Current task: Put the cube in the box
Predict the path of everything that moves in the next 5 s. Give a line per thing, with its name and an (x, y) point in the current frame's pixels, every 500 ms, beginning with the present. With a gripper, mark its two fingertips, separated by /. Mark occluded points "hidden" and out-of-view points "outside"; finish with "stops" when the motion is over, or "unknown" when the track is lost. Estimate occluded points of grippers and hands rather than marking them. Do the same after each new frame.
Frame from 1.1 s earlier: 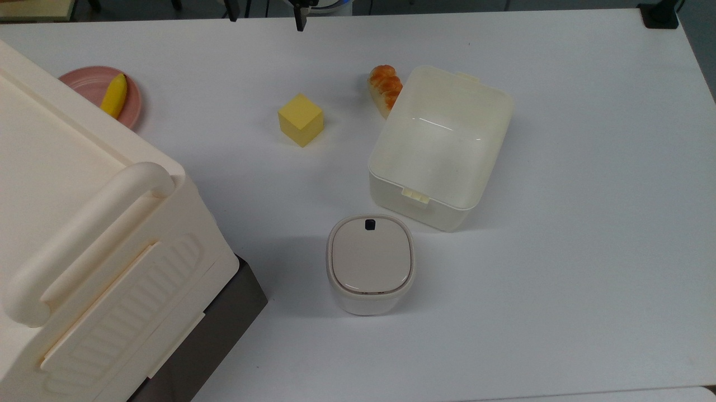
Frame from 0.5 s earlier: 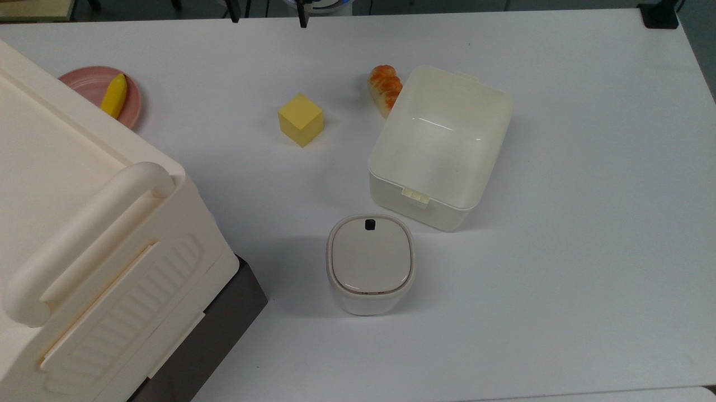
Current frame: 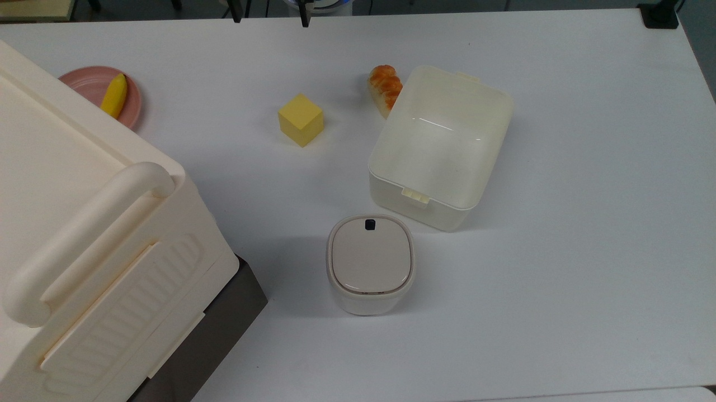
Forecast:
yellow cube: (301, 121) (301, 121) (301, 121) (301, 121) (301, 121) (301, 121) (304, 122) (306, 131) (359, 128) (435, 129) (437, 156)
gripper: (241, 20)/(303, 24) (237, 22)/(298, 26) (219, 47)/(272, 55) (236, 68)/(281, 83) (253, 77)/(288, 102) (283, 115)/(316, 142) (286, 126)/(308, 143) (282, 136)/(305, 152) (335, 130)/(362, 143) (416, 111)/(456, 122) (397, 107)/(449, 123)

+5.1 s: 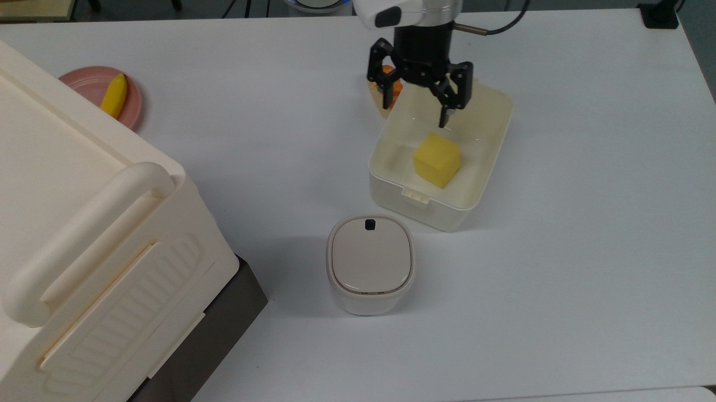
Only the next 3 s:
gripper: (388, 107)/(440, 124) (295, 62)/(353, 76) (259, 40)/(318, 59) (243, 23)/(304, 40) (251, 23)/(311, 38) (252, 20)/(312, 32) unknown

